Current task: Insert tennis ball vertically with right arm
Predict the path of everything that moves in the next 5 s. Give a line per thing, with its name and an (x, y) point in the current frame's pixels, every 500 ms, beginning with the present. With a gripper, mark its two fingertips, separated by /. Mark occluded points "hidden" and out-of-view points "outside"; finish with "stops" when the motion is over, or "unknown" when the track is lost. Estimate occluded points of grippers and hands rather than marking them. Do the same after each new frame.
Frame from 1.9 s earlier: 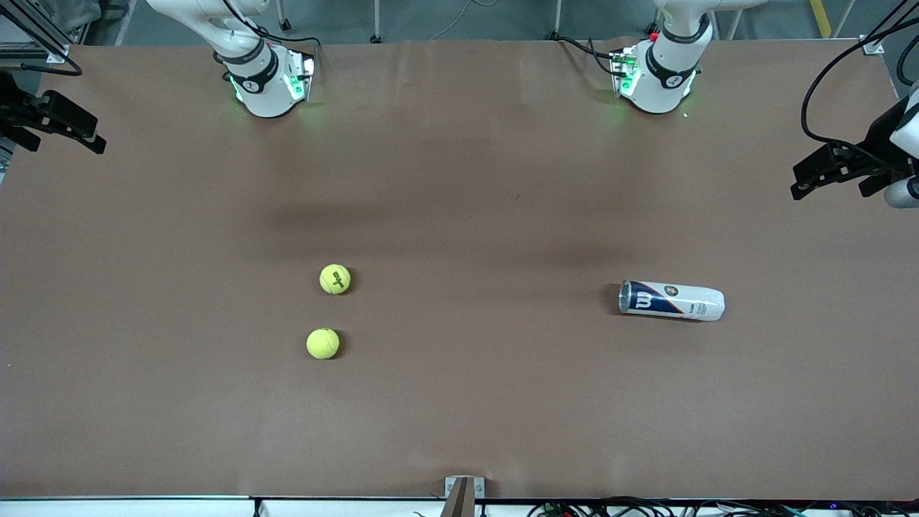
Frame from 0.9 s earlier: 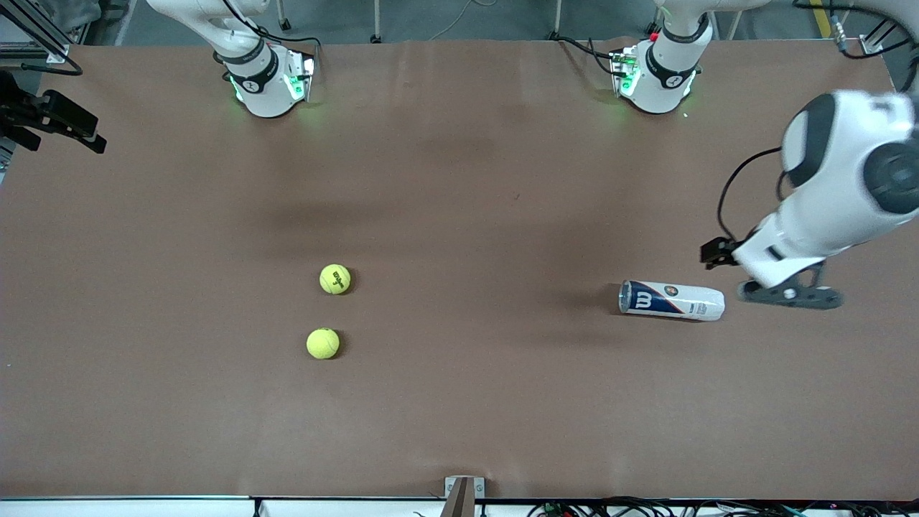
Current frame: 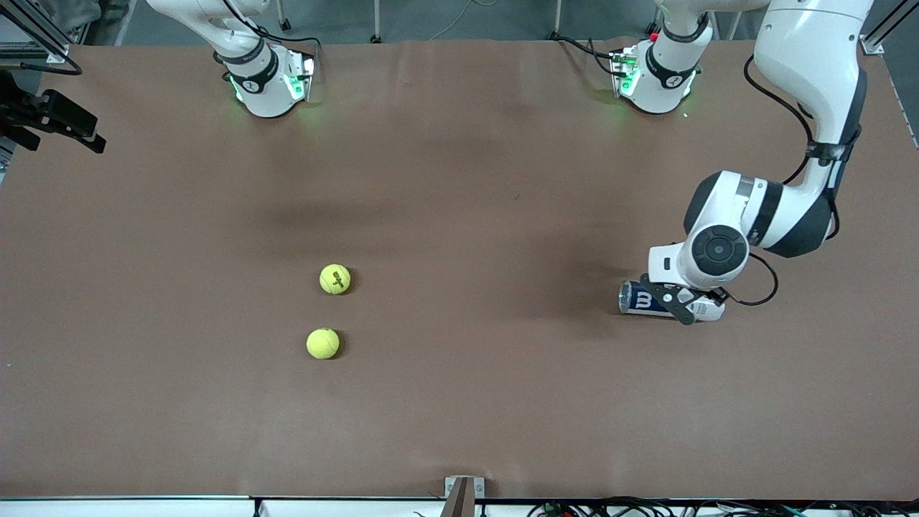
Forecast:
robot's left gripper: (675, 264)/(707, 293) (680, 272)/(700, 307) (678, 276)/(695, 312) (677, 282)/(690, 318) (674, 286)/(687, 322) (669, 292)/(680, 326) (669, 296)/(678, 324) (666, 292)/(675, 327) (667, 294)/(674, 329) (661, 284)/(666, 320) (669, 291)/(672, 323)

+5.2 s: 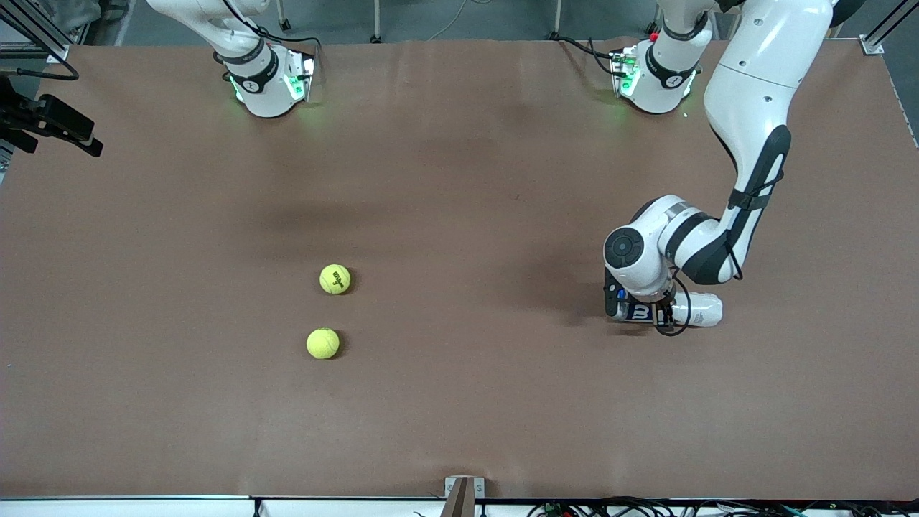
white and blue tennis ball can: (668, 307) (667, 309) (628, 312) (554, 311) (471, 309) (447, 311) (442, 306) (441, 299) stops
robot's left gripper: (669, 293)/(672, 322) (669, 295)/(672, 322) (628, 298)/(630, 326) (552, 297)/(561, 326) (477, 298)/(491, 327) (444, 304)/(460, 331) (424, 292)/(442, 316) stops
robot's right gripper: (37, 147)/(98, 151) (37, 147)/(99, 151) (37, 147)/(98, 151) (37, 148)/(98, 151) (38, 151)/(99, 155) (40, 193)/(101, 199) (66, 227)/(125, 232) (169, 234)/(217, 242) (236, 247)/(277, 255) (295, 258)/(332, 265) (310, 273)/(345, 279)

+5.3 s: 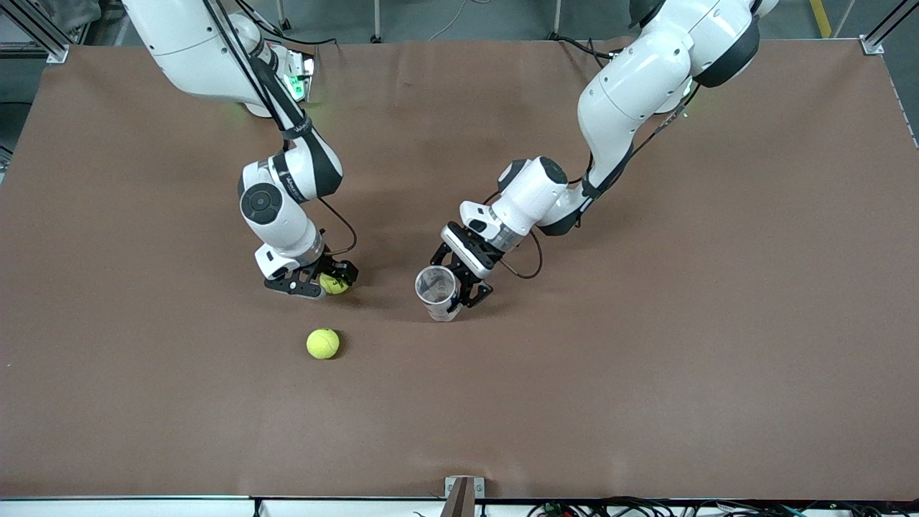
yellow tennis ball with black logo: (335, 279) (354, 271) (373, 263) (392, 255) (423, 264) (434, 276) (437, 283) (438, 289) (439, 293) stops
robot's right gripper: (315, 276)/(349, 282) (320, 278)/(344, 283) (333, 266)/(357, 279) (387, 246)/(408, 266) (421, 253)/(439, 277) (430, 266)/(447, 290) (428, 266)/(451, 299) (397, 281)/(425, 314) (304, 318)/(339, 341) (286, 336)/(321, 354) (292, 338)/(326, 355)

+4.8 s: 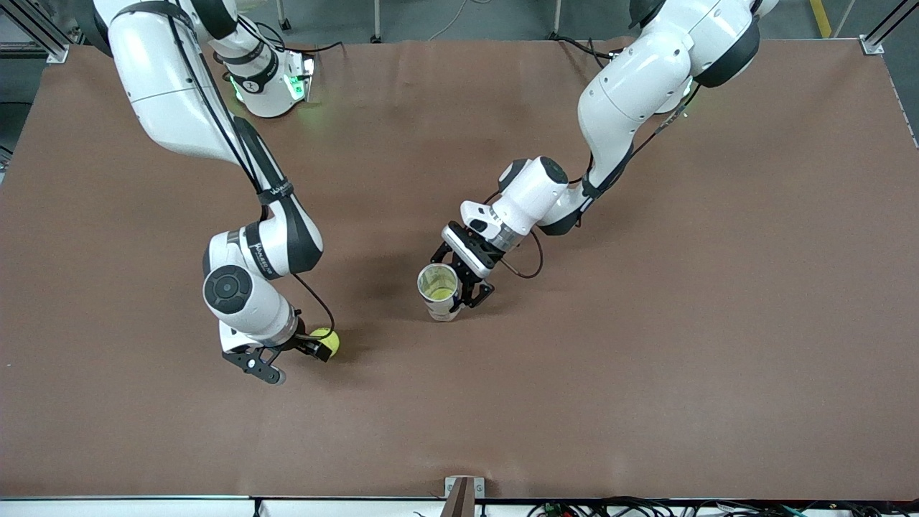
plain yellow tennis ball: (323, 343) (322, 343) (320, 342) (326, 338) (356, 308) (404, 275) (436, 262) (438, 267) (437, 273) (437, 279) (439, 288)
robot's right gripper: (288, 339)/(321, 356) (296, 337)/(329, 353) (300, 335)/(332, 350) (310, 337)/(333, 349) (344, 304)/(366, 321) (399, 264)/(420, 287) (428, 250)/(448, 275) (433, 263)/(451, 287) (428, 265)/(448, 291) (420, 264)/(446, 298) (368, 292)/(400, 319)

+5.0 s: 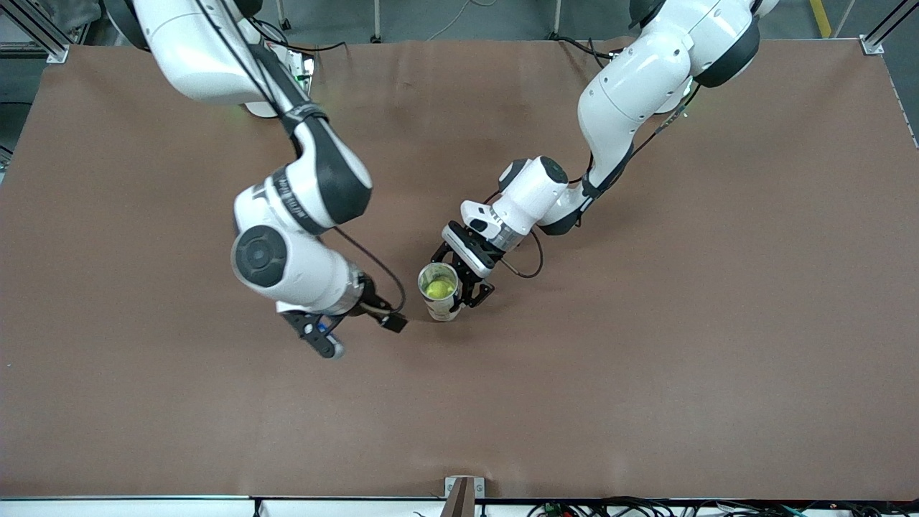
robot's left gripper: (429, 286)/(450, 311) (429, 286)/(450, 311) (429, 286)/(450, 311) (429, 286)/(450, 311) (429, 286)/(450, 311) (429, 286)/(450, 311) (429, 286)/(451, 311) (434, 280)/(459, 309) (447, 283)/(471, 313) (480, 277)/(504, 310) (547, 283)/(577, 316)
robot's right gripper: (366, 292)/(399, 320) (261, 294)/(302, 311) (164, 285)/(211, 290) (102, 269)/(154, 267) (90, 248)/(144, 245) (85, 224)/(140, 222) (77, 217)/(134, 215) (58, 217)/(118, 215) (62, 211)/(122, 208) (68, 199)/(127, 196) (71, 191)/(131, 187)

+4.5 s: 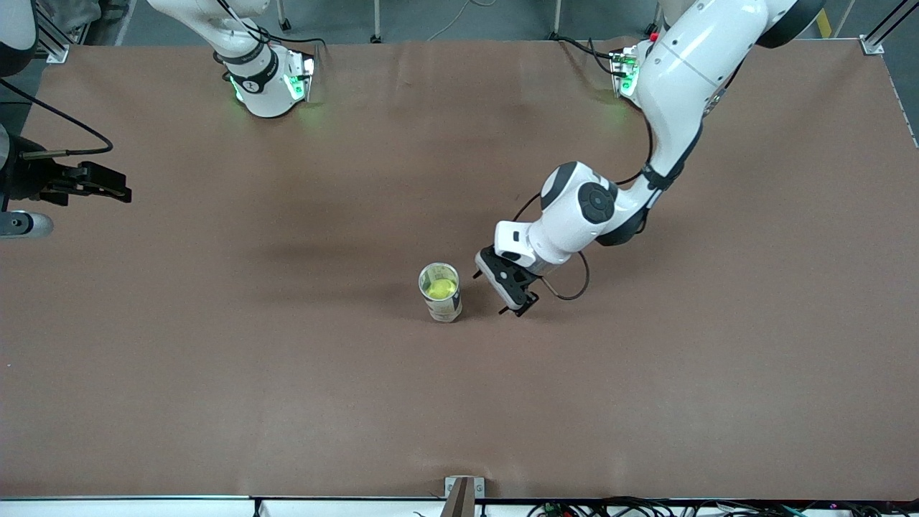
robot's left gripper: (476, 278)/(500, 311) (540, 282)/(569, 314) (591, 298)/(631, 325) (647, 294)/(694, 312) (696, 281)/(746, 291) (751, 258)/(804, 264) (805, 241)/(863, 244) (820, 199)/(885, 202) (770, 168)/(833, 170) (767, 157)/(829, 158) (770, 161)/(831, 160)
robot's right gripper: (68, 199)/(127, 196) (73, 193)/(133, 188) (54, 180)/(115, 177) (32, 160)/(95, 159) (35, 142)/(98, 142) (23, 143)/(87, 141) (22, 150)/(86, 149) (30, 145)/(93, 143) stops

